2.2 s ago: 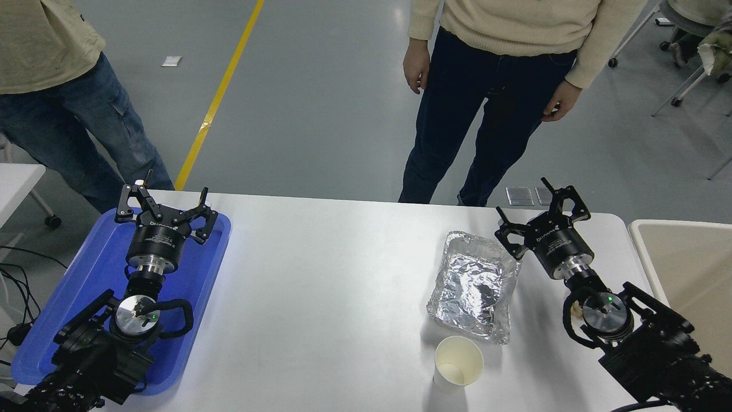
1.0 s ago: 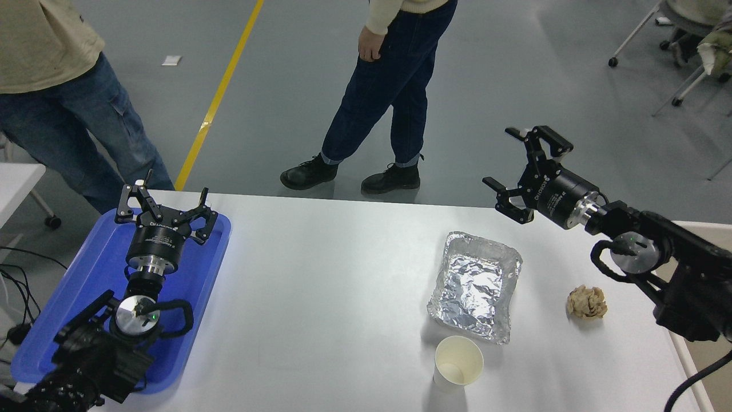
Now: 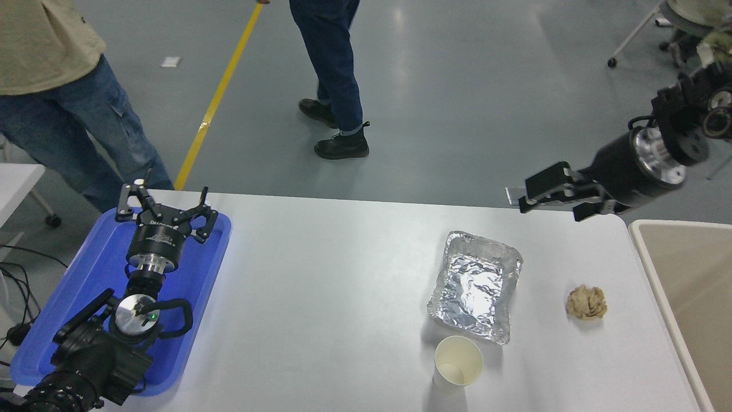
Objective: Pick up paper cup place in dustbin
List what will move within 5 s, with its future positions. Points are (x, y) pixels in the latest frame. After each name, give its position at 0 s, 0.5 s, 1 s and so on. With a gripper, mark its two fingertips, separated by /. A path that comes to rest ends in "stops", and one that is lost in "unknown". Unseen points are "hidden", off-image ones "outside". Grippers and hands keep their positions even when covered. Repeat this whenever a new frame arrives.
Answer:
white paper cup: (457, 364) (457, 364) (457, 364) (457, 364) (457, 364) (457, 364) (457, 364) (457, 364) (457, 364) (473, 366) (503, 348)
robot's right gripper: (520, 205)/(569, 213) (551, 227)/(614, 222) (544, 193)/(616, 188) (540, 195)/(612, 194) (524, 268)/(589, 269) (486, 320)/(539, 316) (486, 338)/(533, 333) (476, 356)/(521, 355) (479, 371)/(502, 371) (492, 374)/(492, 374) (509, 361)/(509, 361)

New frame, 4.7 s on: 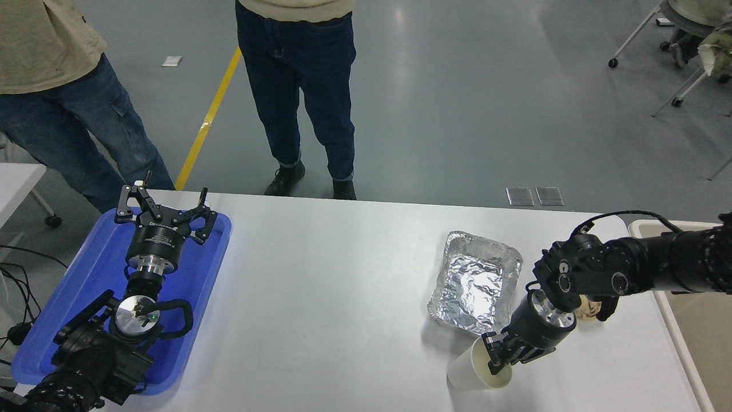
white paper cup: (479, 365) (519, 336) (566, 283) (593, 238) (664, 233) (718, 246) hidden (727, 285) (725, 302) (704, 332) hidden
robot's right gripper: (496, 372)/(496, 372) (534, 344)/(534, 344) (588, 284)/(588, 284) (603, 241)/(603, 241) (683, 237)/(683, 237) outside outside outside outside (723, 320)/outside (722, 320)/outside

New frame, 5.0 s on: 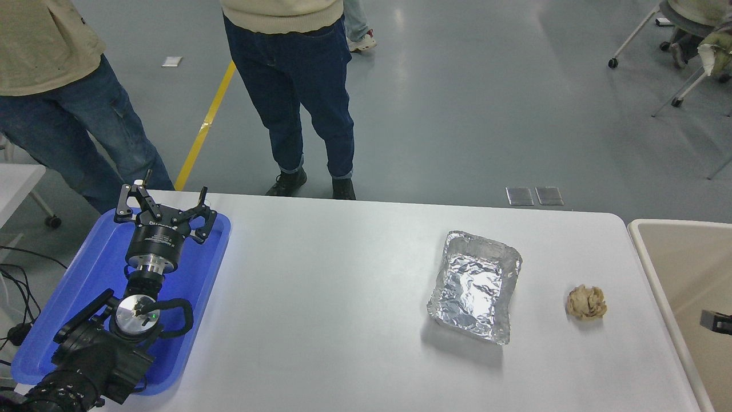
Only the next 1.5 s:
robot's right gripper: (722, 320)/outside (666, 287)/(720, 297) (611, 265)/(660, 269) (552, 233)/(604, 235)

